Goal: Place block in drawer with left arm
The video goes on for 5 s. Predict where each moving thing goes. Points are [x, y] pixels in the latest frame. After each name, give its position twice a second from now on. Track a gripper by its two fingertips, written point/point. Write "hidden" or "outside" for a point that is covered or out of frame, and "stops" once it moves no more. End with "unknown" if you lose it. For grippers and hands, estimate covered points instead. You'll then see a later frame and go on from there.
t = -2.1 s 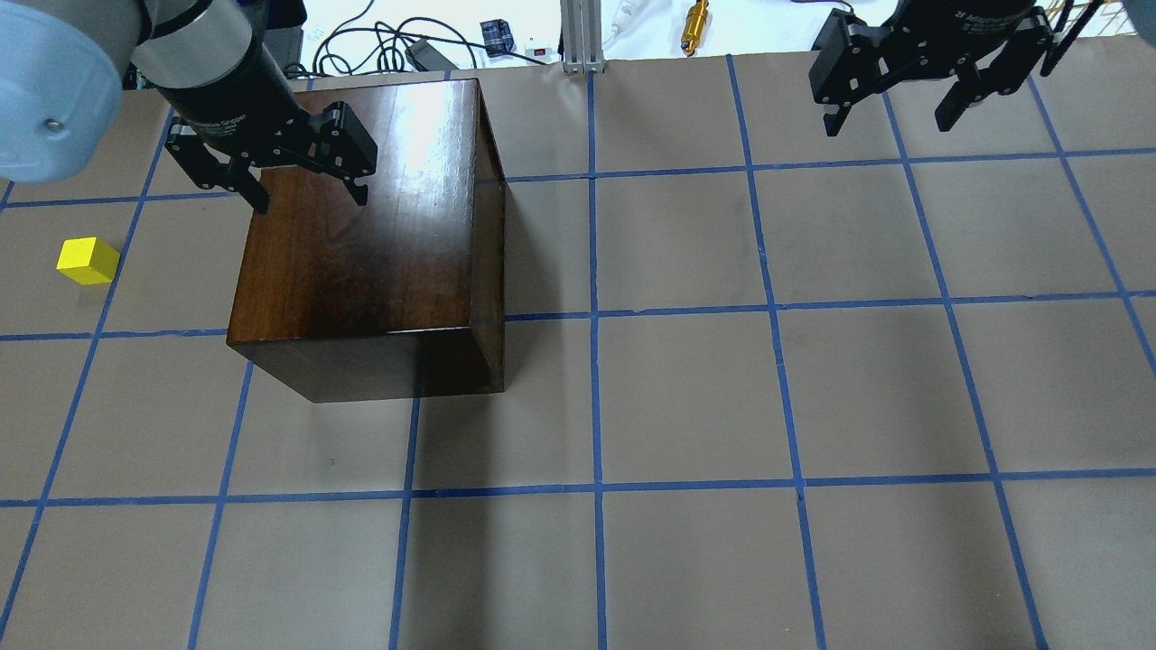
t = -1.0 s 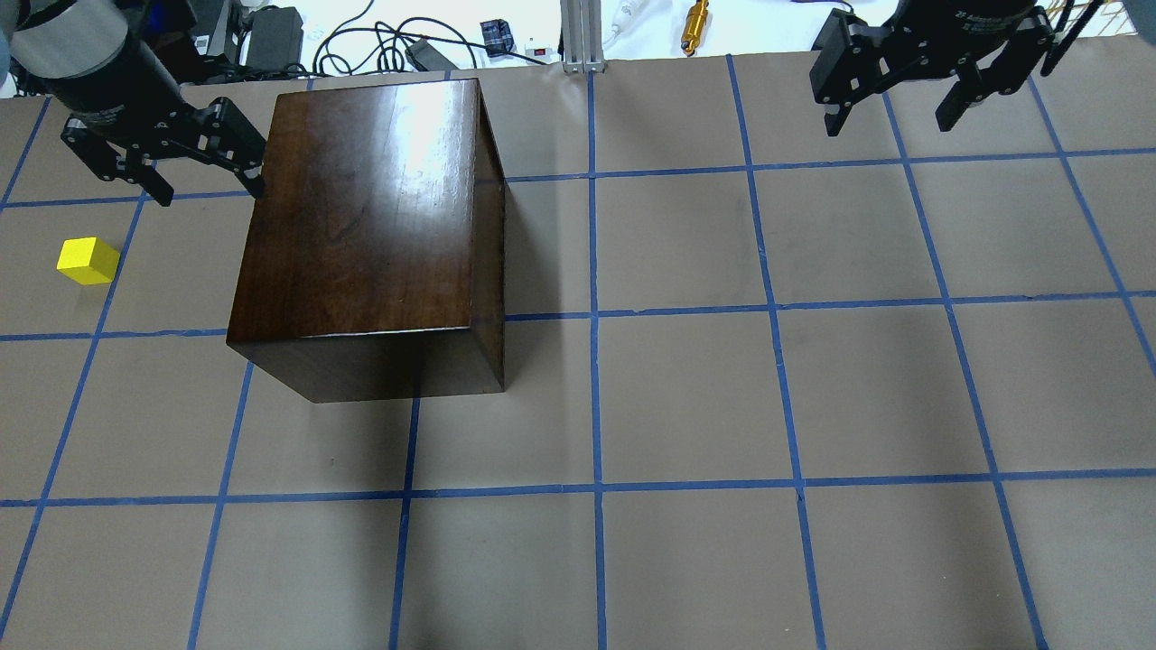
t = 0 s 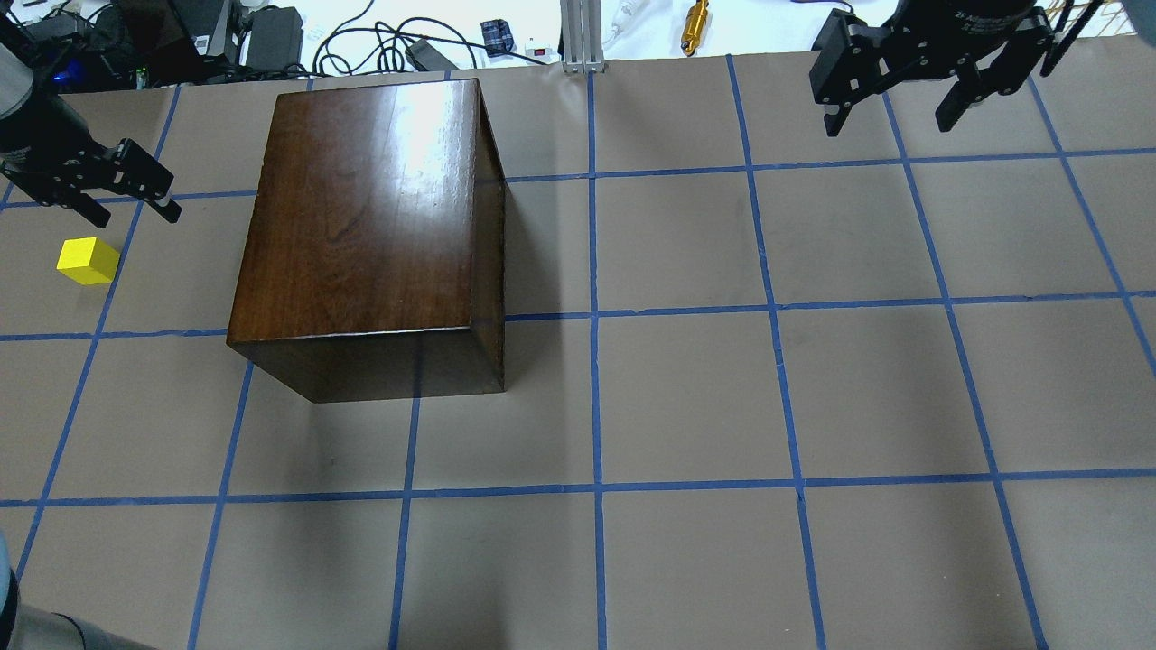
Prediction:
wooden drawer: hidden hidden hidden hidden hidden [300, 237] [283, 239] [265, 242] [246, 244] [226, 247] [217, 248]
robot's left gripper: [107, 221]/[175, 217] [166, 234]/[222, 222] [202, 244]/[251, 227] [213, 254]/[261, 237] [215, 256]/[263, 239] [203, 250]/[253, 236] [189, 249]/[242, 237] [165, 251]/[218, 238] [139, 259]/[192, 243] [120, 264]/[173, 246] [112, 263]/[165, 245]

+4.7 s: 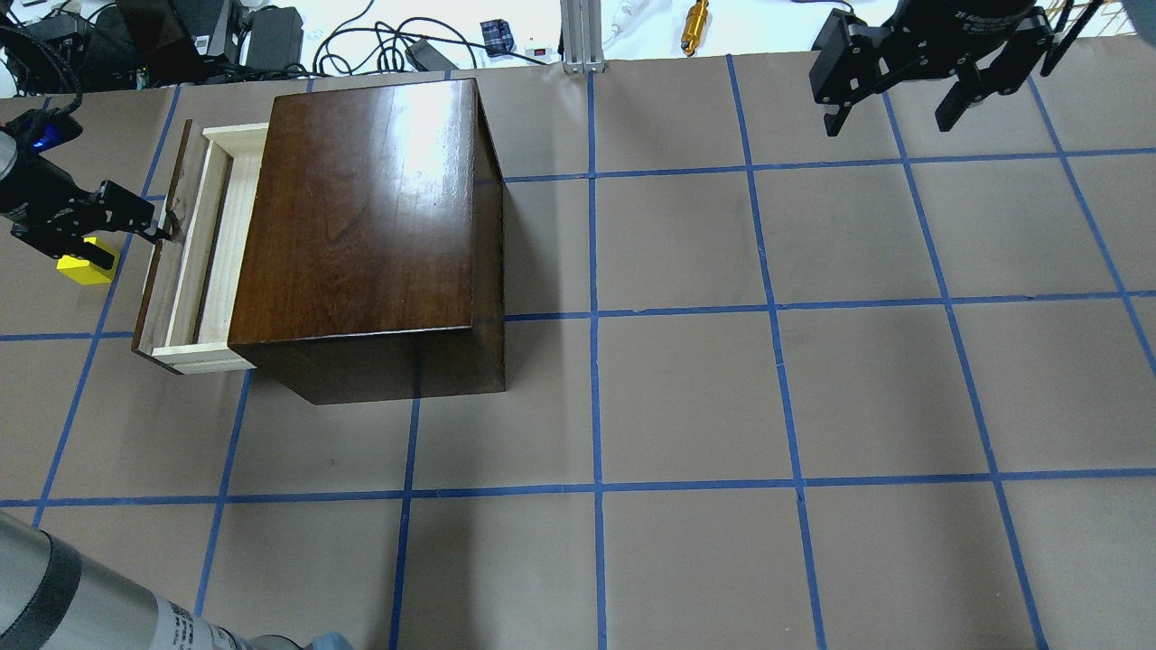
robot's left gripper: [115, 264]/[168, 245] [112, 263]/[165, 245] [109, 264]/[162, 245] [100, 265]/[153, 245] [62, 244]/[115, 232] [26, 244]/[73, 253] outside/[35, 254] [8, 213]/[24, 258] [37, 211]/[30, 264] [68, 216]/[54, 268] [85, 219]/[72, 270]

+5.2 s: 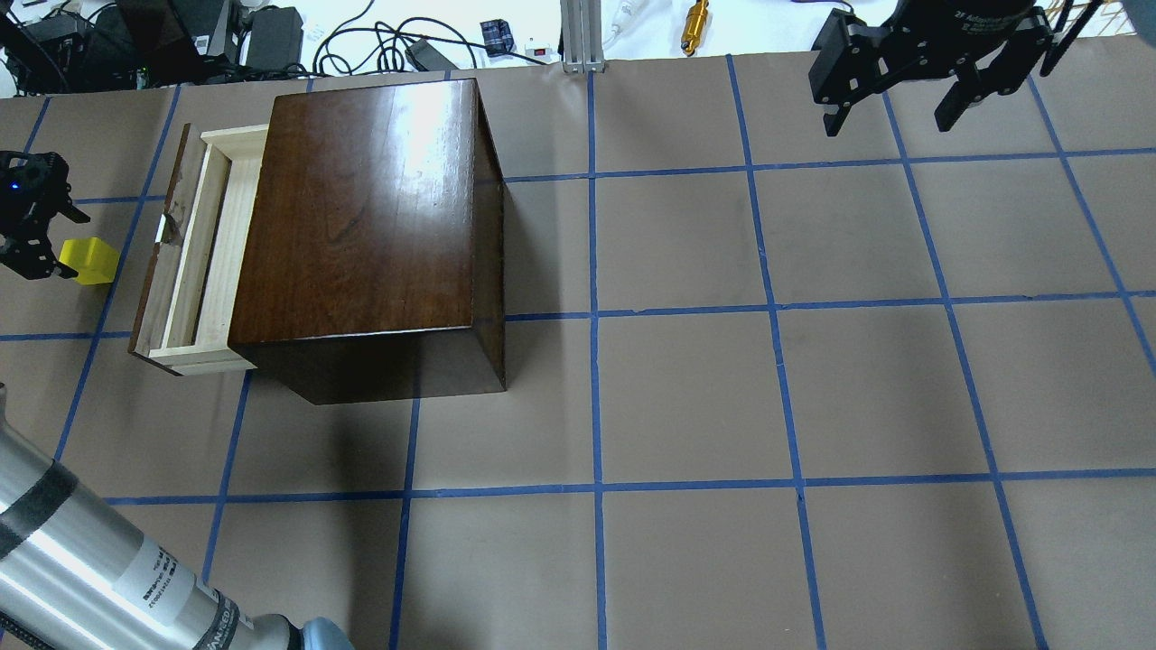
yellow block: [87, 260] [87, 260] [87, 260] [90, 260] [90, 261] [72, 246] [57, 215] [111, 178] [161, 188] [203, 215] [211, 223]
robot's left gripper: [84, 224]/[72, 275] [92, 238]/[80, 287] [98, 244]/[87, 290] [104, 249]/[93, 292] [101, 255]/[94, 284] [88, 245]/[80, 274] [70, 209]/[59, 240] [116, 174]/[104, 207] [187, 194]/[175, 227] [217, 216]/[206, 249] [227, 227]/[216, 259]

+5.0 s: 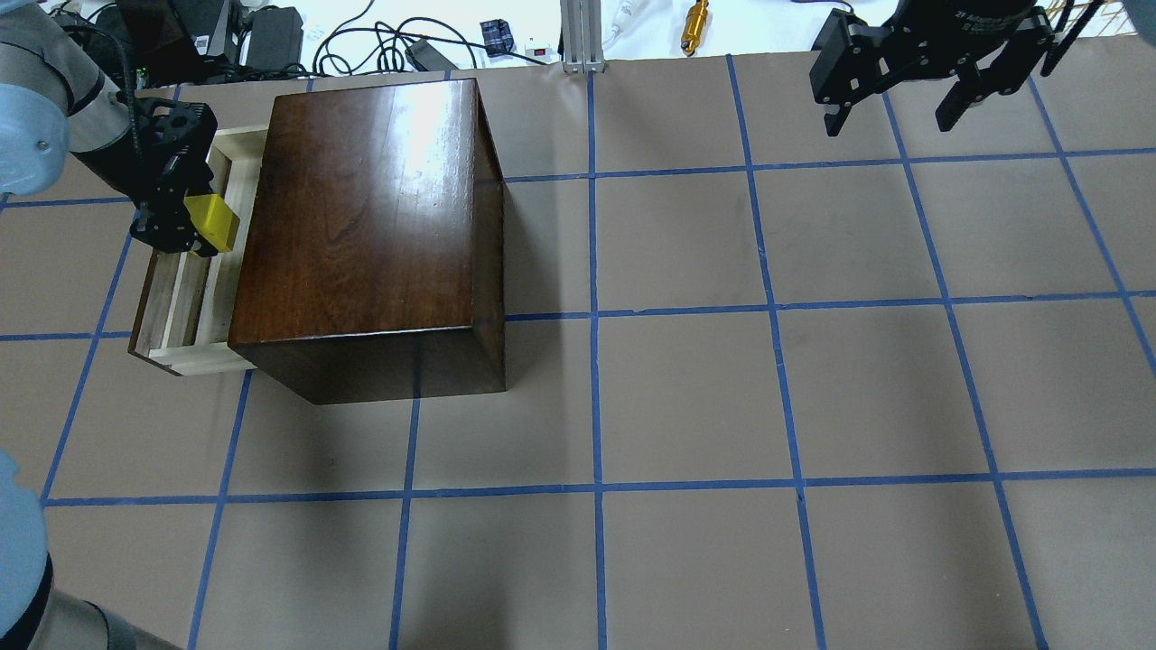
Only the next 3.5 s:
yellow block: [209, 222] [222, 235] [224, 246] stops
robot's left gripper: [226, 226]/[216, 258] [240, 235]/[231, 267] [235, 216]/[220, 271] [191, 176]/[192, 230] [229, 150]/[261, 194] [272, 165]/[338, 196] [269, 184]/[359, 194] [294, 170]/[382, 171]

